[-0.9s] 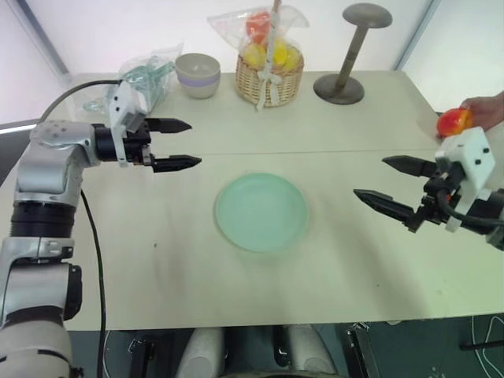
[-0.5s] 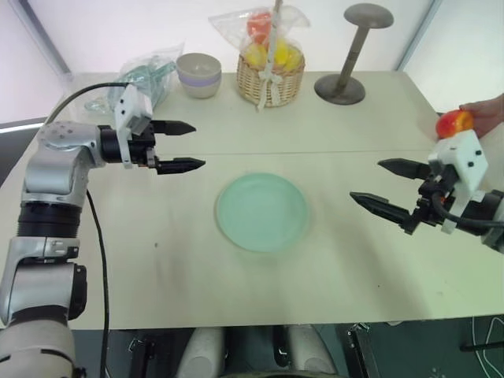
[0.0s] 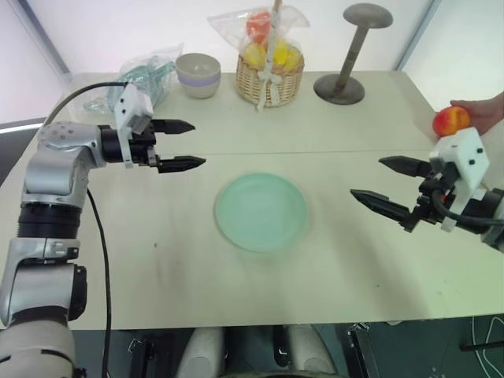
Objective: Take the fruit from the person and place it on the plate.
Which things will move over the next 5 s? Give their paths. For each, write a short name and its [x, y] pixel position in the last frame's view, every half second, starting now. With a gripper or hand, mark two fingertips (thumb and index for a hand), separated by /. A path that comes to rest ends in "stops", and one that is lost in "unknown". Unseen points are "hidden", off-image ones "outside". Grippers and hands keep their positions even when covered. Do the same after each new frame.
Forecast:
red-yellow apple: [450, 123] [408, 107] [329, 85] [319, 91] [309, 97] [309, 98] [314, 97] [312, 98] [314, 96] [321, 94] [291, 172]
left gripper: [195, 128]/[206, 160] [198, 112]/[216, 141] [203, 104]/[228, 128] [214, 90]/[240, 112] [224, 75]/[253, 95] [208, 73]/[239, 90] [203, 107]/[225, 134] [204, 114]/[222, 147] [201, 116]/[220, 148] [201, 120]/[219, 154] [198, 146]/[208, 180]
right gripper: [378, 161]/[350, 191] [383, 155]/[351, 180] [390, 149]/[353, 169] [381, 133]/[343, 152] [372, 117]/[332, 135] [360, 102]/[320, 114] [340, 91]/[304, 101] [329, 91]/[291, 103] [328, 86]/[290, 98] [334, 85]/[297, 95] [288, 156]/[270, 183]
human hand: [450, 102]/[438, 115] [414, 85]/[394, 102] [339, 61]/[313, 83] [331, 67]/[300, 96] [322, 73]/[287, 110] [324, 74]/[285, 115] [327, 74]/[289, 115] [329, 78]/[285, 118] [336, 76]/[283, 120] [328, 48]/[304, 82] outside

